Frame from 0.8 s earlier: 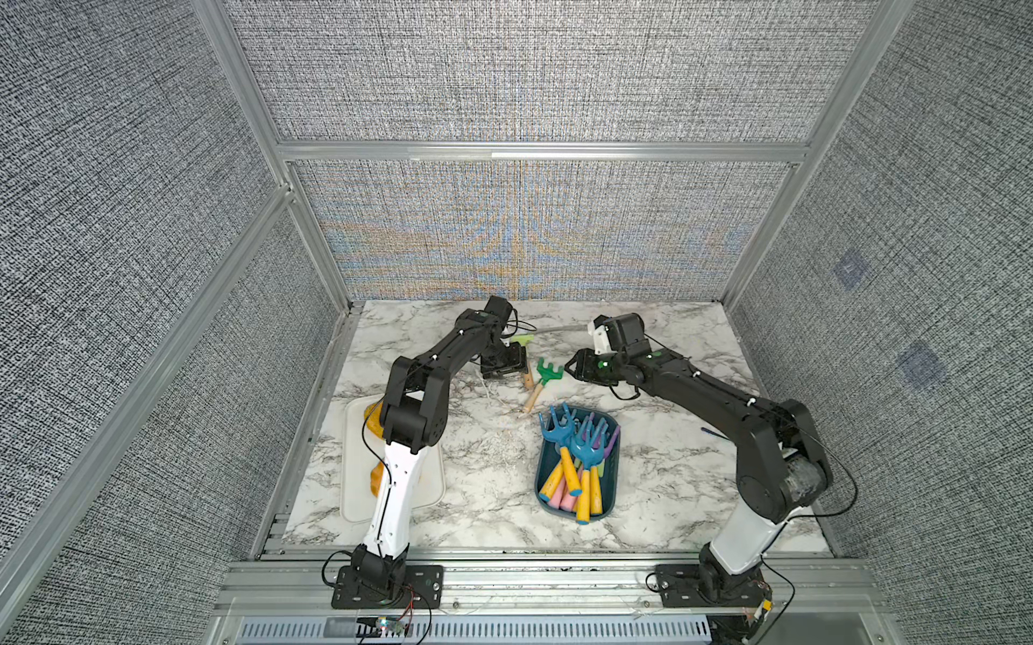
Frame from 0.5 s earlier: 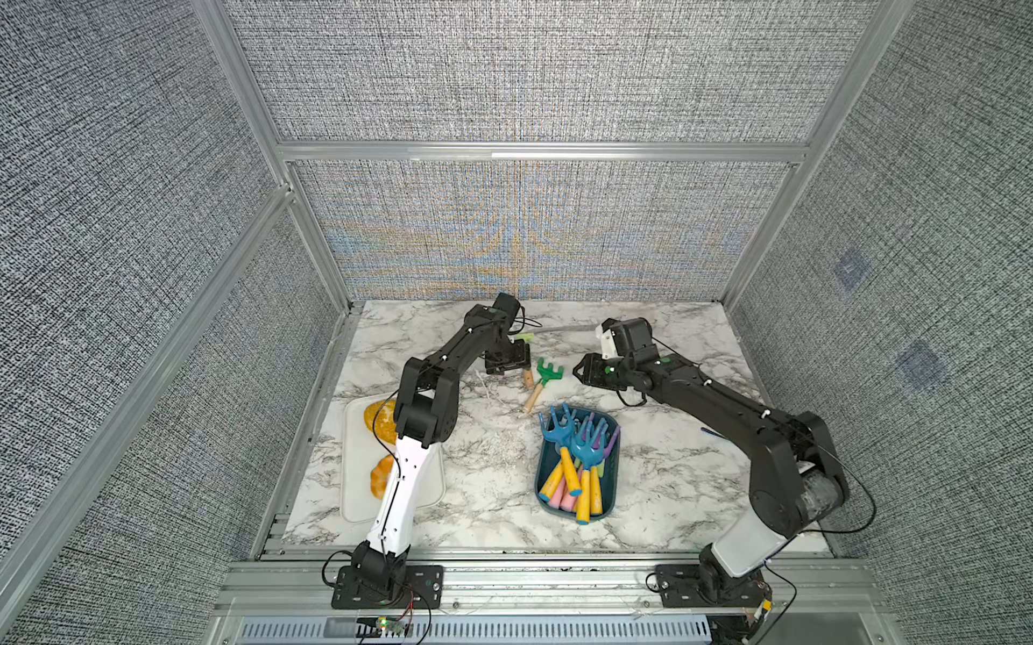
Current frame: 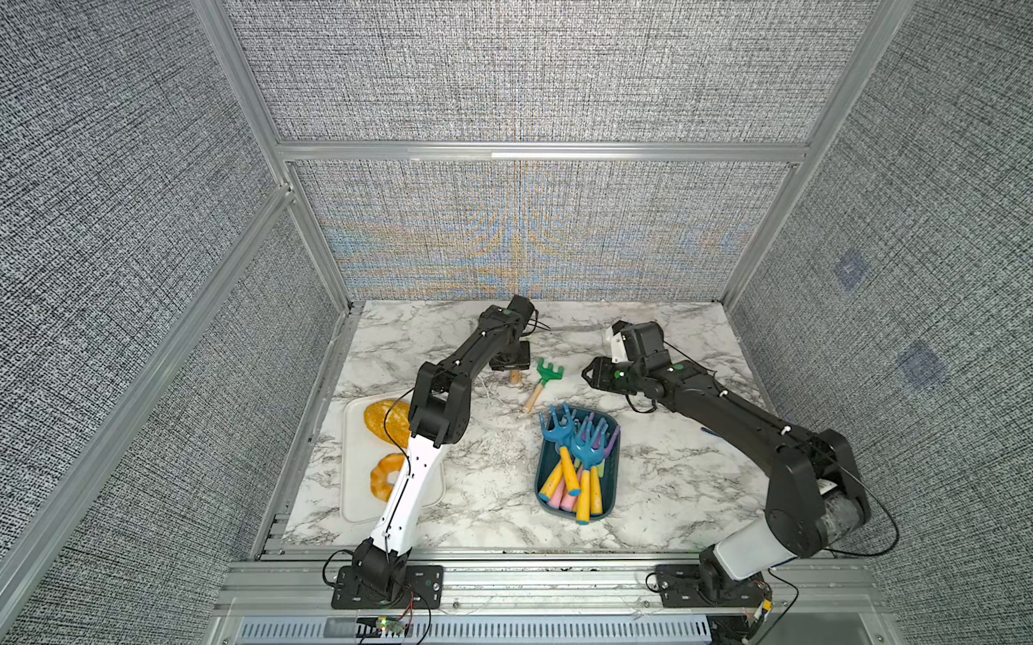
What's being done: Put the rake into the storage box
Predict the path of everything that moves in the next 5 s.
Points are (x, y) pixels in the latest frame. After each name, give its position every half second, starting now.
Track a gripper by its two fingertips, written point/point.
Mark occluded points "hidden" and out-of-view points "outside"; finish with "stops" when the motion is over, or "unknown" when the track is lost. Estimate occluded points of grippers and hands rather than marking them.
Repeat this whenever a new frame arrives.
lime rake with wooden handle: (518, 360) (508, 358) (513, 376) (548, 414) (587, 445) (594, 442) (585, 448) (581, 454) (578, 470) stops
robot's left gripper: (504, 370)/(522, 369) (499, 369)/(506, 369) (481, 364)/(491, 363) (500, 397)/(511, 397) (573, 472)/(586, 474) (582, 466)/(595, 467) (573, 468)/(585, 470) (571, 470)/(585, 472) (568, 468)/(592, 471) (515, 403)/(559, 406) (523, 381)/(552, 385)
robot's right gripper: (583, 373)/(598, 376) (569, 367)/(586, 370) (546, 358)/(578, 363) (587, 353)/(623, 362) (650, 363)/(683, 380) (652, 369)/(684, 384) (648, 373)/(679, 388) (645, 374)/(674, 388) (643, 374)/(672, 388) stops

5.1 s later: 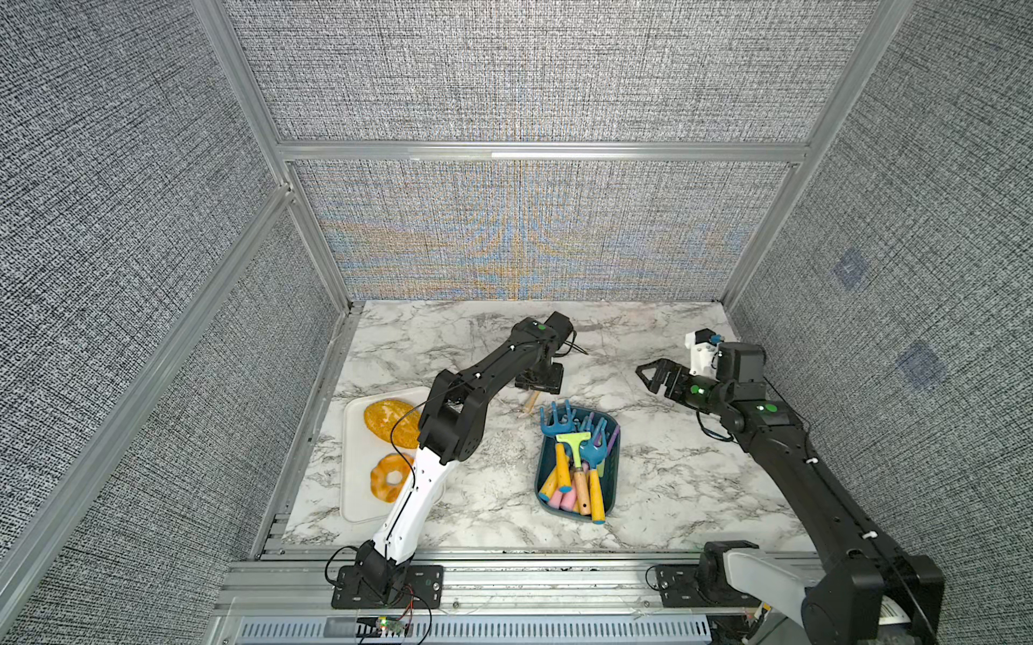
green rake with wooden handle: (542, 384) (542, 381) (542, 377) (557, 408) hidden hidden (597, 461) stops
robot's left gripper: (529, 388)/(552, 392) (536, 394)/(540, 395) (536, 376)/(543, 377) (556, 436)/(564, 438) (576, 459)/(585, 460) (575, 456)/(589, 458) (574, 454)/(592, 457) (557, 437)/(596, 442) (506, 417)/(554, 419) (426, 390)/(473, 389) (355, 406)/(399, 394)
robot's right gripper: (638, 369)/(668, 382) (646, 374)/(676, 386) (648, 377)/(678, 389) (649, 388)/(678, 400) (648, 392)/(677, 403) (646, 392)/(675, 404) (646, 394)/(674, 405) (645, 393)/(673, 404) (646, 389)/(674, 398) (665, 381)/(703, 387) (676, 402)/(718, 411)

